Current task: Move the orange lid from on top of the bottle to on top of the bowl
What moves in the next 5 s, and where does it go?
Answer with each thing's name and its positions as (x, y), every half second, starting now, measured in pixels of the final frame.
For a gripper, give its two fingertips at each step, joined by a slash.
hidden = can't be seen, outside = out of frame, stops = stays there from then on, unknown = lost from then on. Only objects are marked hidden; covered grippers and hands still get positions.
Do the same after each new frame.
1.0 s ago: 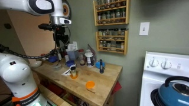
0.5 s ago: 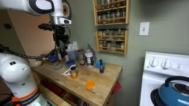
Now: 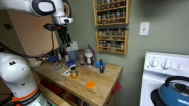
gripper: (69, 47)/(64, 44) (74, 48)/(72, 46) (74, 49)/(73, 47) (74, 49)/(73, 47) (72, 51)/(71, 48) (73, 51)/(72, 48) (78, 50)/(77, 47) (79, 50)/(78, 47) (81, 52)/(80, 50) (83, 51)/(82, 49) (81, 52)/(81, 51)

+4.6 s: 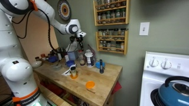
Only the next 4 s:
red-orange bottle lid: (81, 51) (80, 50) (80, 50) (81, 49) (85, 47) (85, 48) (86, 48) (87, 49) (88, 49)
gripper: (83, 51)/(82, 50) (81, 52)/(81, 51) (80, 52)/(80, 52) (80, 50)/(80, 50) (86, 48)/(86, 48) (85, 49)/(85, 49) (85, 49)/(85, 49) (87, 50)/(87, 49) (88, 51)/(88, 50)

